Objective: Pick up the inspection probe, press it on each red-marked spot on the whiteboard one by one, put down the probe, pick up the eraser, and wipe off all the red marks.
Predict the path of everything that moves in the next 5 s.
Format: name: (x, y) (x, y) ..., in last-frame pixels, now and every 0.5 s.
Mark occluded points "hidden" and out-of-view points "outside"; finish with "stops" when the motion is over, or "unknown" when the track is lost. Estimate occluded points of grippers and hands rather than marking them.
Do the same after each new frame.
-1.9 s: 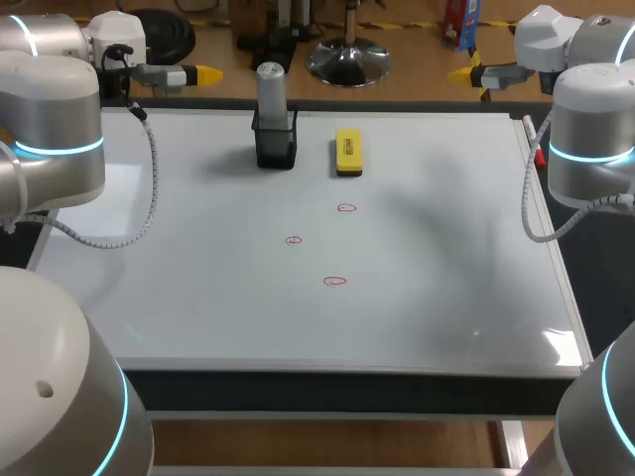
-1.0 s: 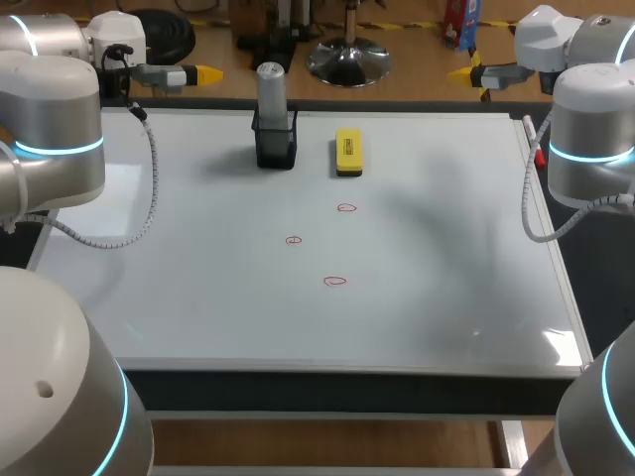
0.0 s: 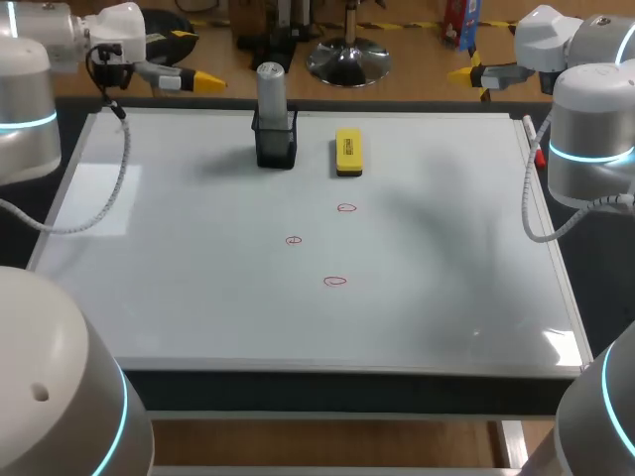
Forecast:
silver cylindrical probe: (273, 109) (273, 109) (273, 109) (273, 109) (273, 109) (273, 109) (273, 109) (274, 110) (274, 98) (272, 82) (269, 58)
robot's left gripper: (211, 58) (227, 60) (242, 70) (263, 78) (279, 89) (284, 93) (283, 93) (282, 92) (284, 80) (280, 58) (276, 31)

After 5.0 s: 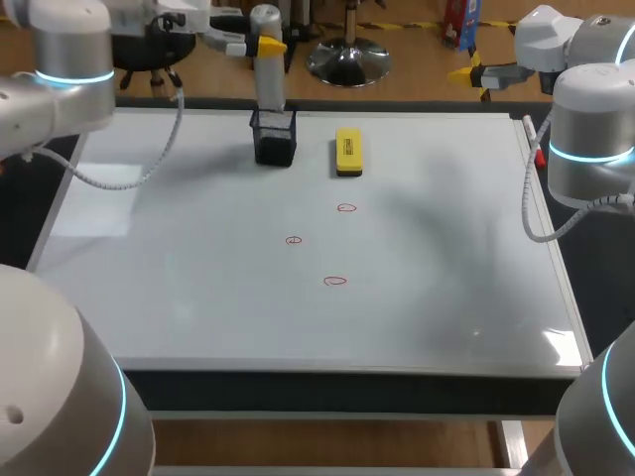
silver cylindrical probe: (269, 58) (255, 46) (213, 55) (176, 80) (162, 98) (160, 105) stops
robot's left gripper: (276, 31) (262, 20) (221, 28) (178, 52) (167, 75) stops
robot's right gripper: (480, 53) (480, 53) (480, 53) (480, 53) (480, 53) (480, 53) (465, 62) (445, 77) (427, 84) (423, 85) (421, 84)

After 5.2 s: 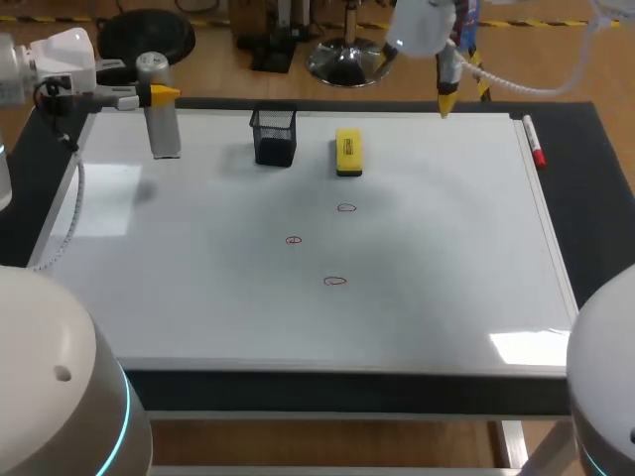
yellow whiteboard eraser: (349, 152) (349, 152) (349, 152) (349, 152) (349, 152) (349, 152) (349, 151) (357, 146) (394, 138) (437, 143) (471, 158)
robot's right gripper: (411, 93) (390, 115) (368, 134) (356, 145) (351, 148) (352, 150) (351, 151) (354, 143) (394, 135) (439, 139) (474, 156)

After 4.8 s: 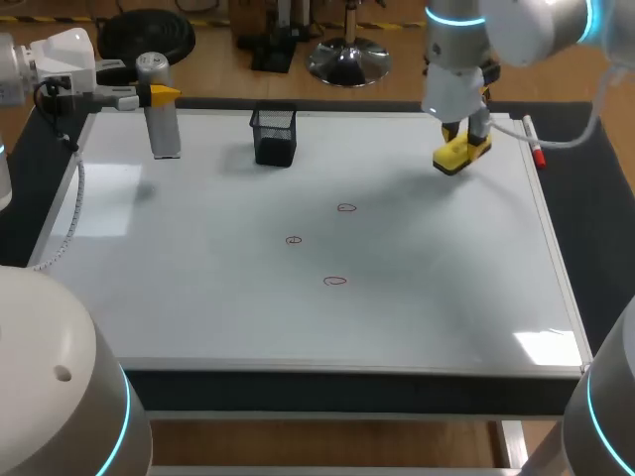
silver cylindrical probe: (160, 105) (160, 105) (160, 105) (160, 105) (162, 107) (177, 124) (195, 142) (230, 174) (260, 189) (283, 196) (289, 197)
yellow whiteboard eraser: (462, 152) (484, 169) (491, 174) stops
robot's left gripper: (165, 78) (165, 78) (165, 78) (165, 78) (165, 78) (170, 89) (202, 117) (239, 148) (269, 166) (292, 174) (299, 175)
robot's right gripper: (462, 148) (485, 166) (495, 173) stops

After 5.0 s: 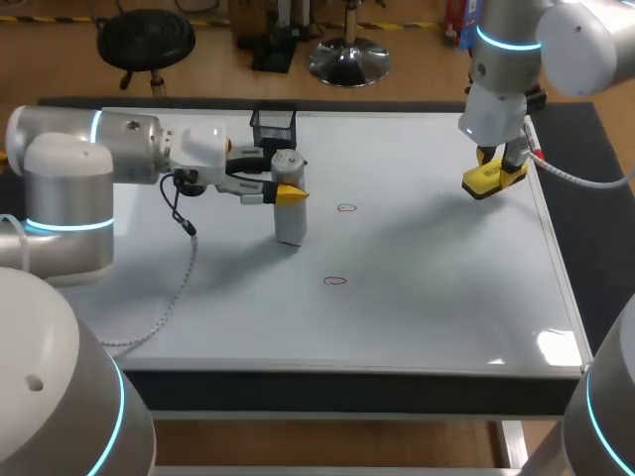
silver cylindrical probe: (289, 197) (289, 200) (290, 200) (290, 199) (265, 187) (232, 180) (187, 189) (143, 202) (123, 209) stops
yellow whiteboard eraser: (495, 177) (495, 177) (495, 177) (495, 177) (495, 177) (495, 177) (495, 177) (495, 177) (495, 177) (466, 182) (431, 190)
robot's left gripper: (299, 175) (299, 178) (300, 177) (300, 176) (282, 162) (235, 153) (189, 162) (145, 175) (123, 181) stops
robot's right gripper: (495, 174) (495, 174) (495, 174) (496, 174) (495, 174) (496, 174) (495, 174) (495, 174) (495, 174) (495, 174) (466, 182)

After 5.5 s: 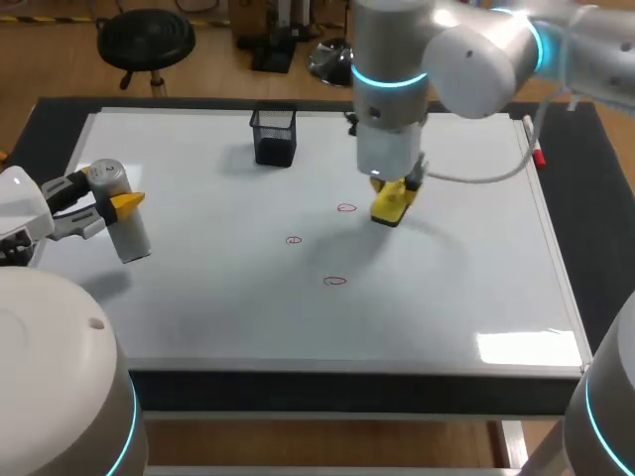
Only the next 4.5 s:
yellow whiteboard eraser: (395, 197) (342, 206) (311, 213) (303, 217) (294, 225) (285, 236) (290, 239) (308, 242) (315, 236) (327, 223)
robot's right gripper: (398, 194) (339, 202) (307, 212) (303, 213) (295, 226) (283, 233) (290, 238) (310, 242) (316, 236) (328, 222)

